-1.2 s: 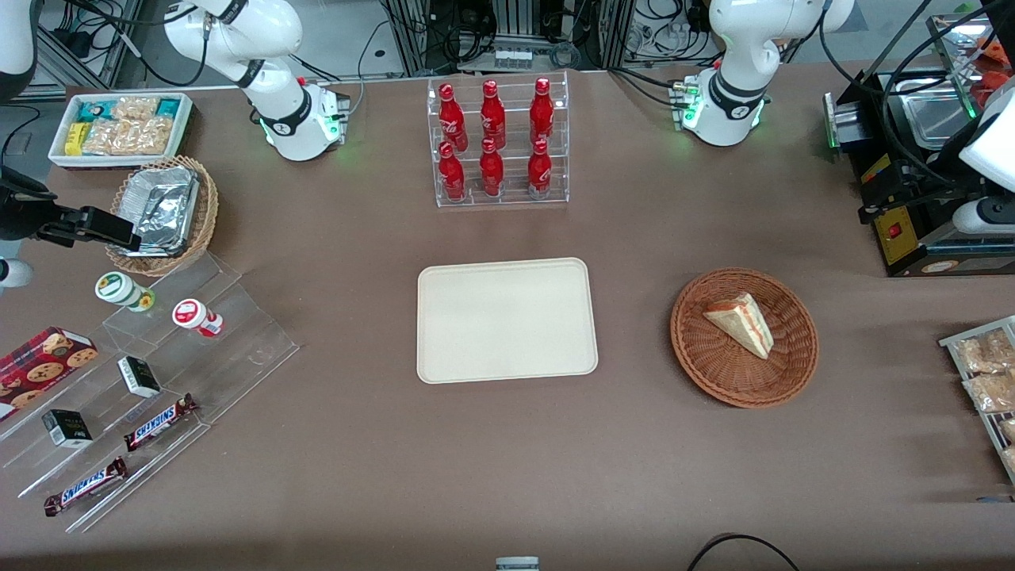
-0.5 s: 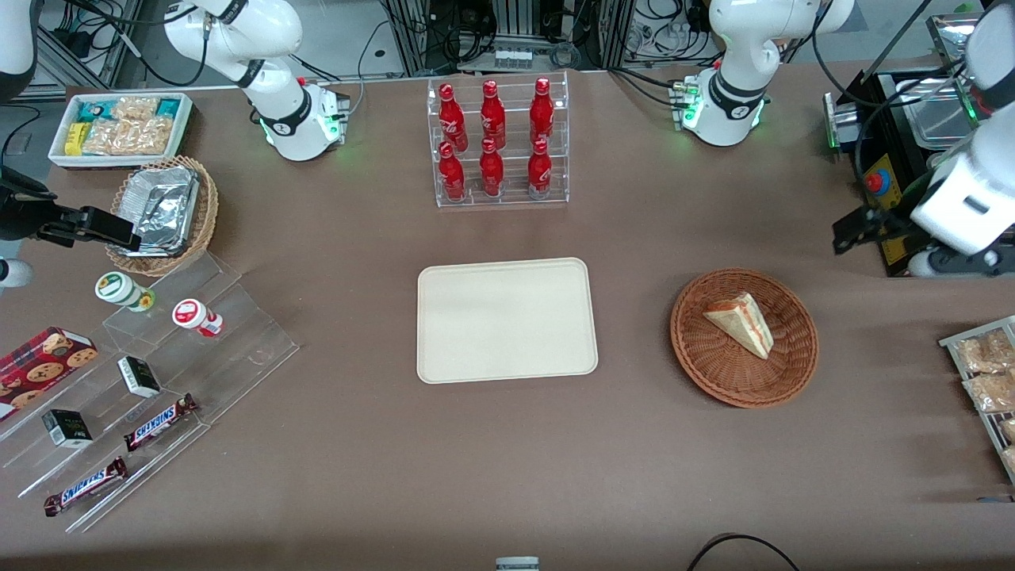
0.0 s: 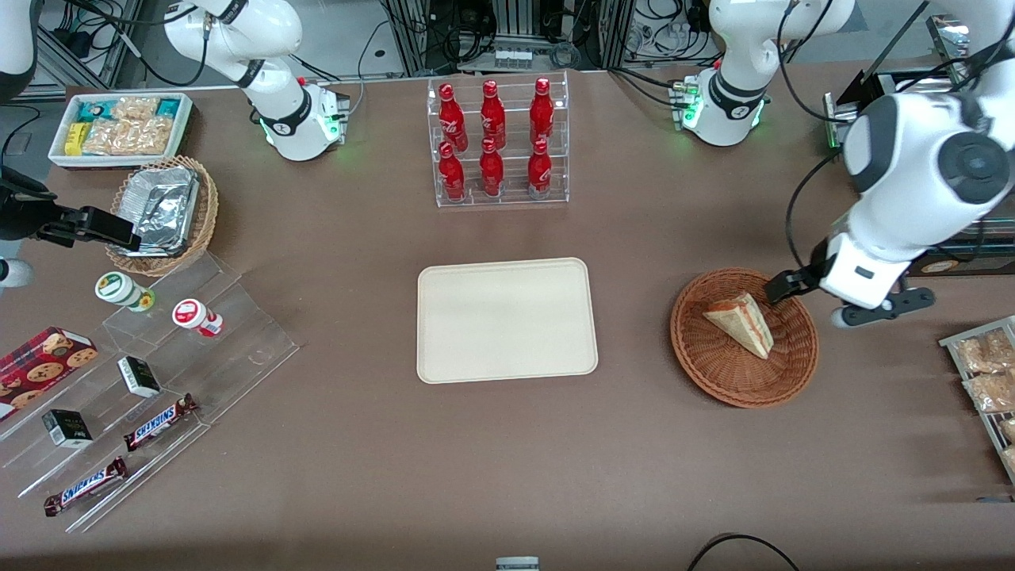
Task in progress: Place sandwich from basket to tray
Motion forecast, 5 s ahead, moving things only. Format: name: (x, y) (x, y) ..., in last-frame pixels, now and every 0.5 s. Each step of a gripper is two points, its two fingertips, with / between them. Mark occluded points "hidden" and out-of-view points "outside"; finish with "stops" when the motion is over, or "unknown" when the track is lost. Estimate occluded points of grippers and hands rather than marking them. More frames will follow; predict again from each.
triangular sandwich: (741, 324) (741, 324) (741, 324) (741, 324) (741, 324) (741, 325) (742, 333) (733, 333) (672, 325) (602, 320) (541, 316)
gripper: (773, 301)/(822, 287) (744, 307)/(783, 286) (738, 310)/(772, 287) (731, 315)/(761, 292) (729, 319)/(759, 296) (728, 322)/(752, 304) (737, 325)/(745, 317) (735, 319)/(741, 315) (672, 309)/(680, 307) (569, 298)/(576, 297) (519, 293)/(526, 292)

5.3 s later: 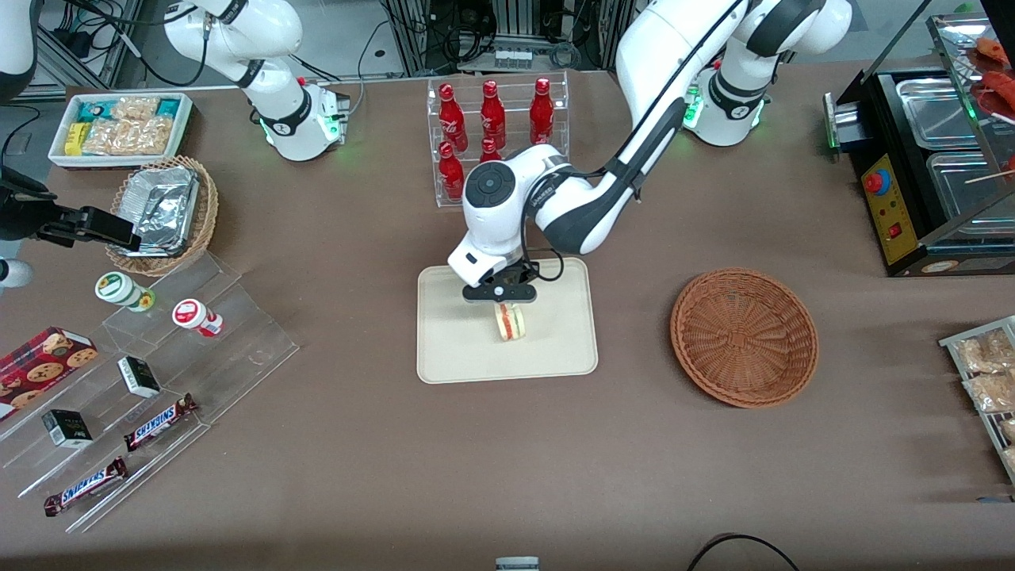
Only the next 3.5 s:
gripper: (503, 289)/(510, 289) (499, 293)/(506, 293) (504, 291)/(515, 291) (493, 287)/(533, 288) (541, 288)/(591, 280) (646, 276)/(704, 264) (770, 248)/(836, 245) (827, 238)/(894, 239)

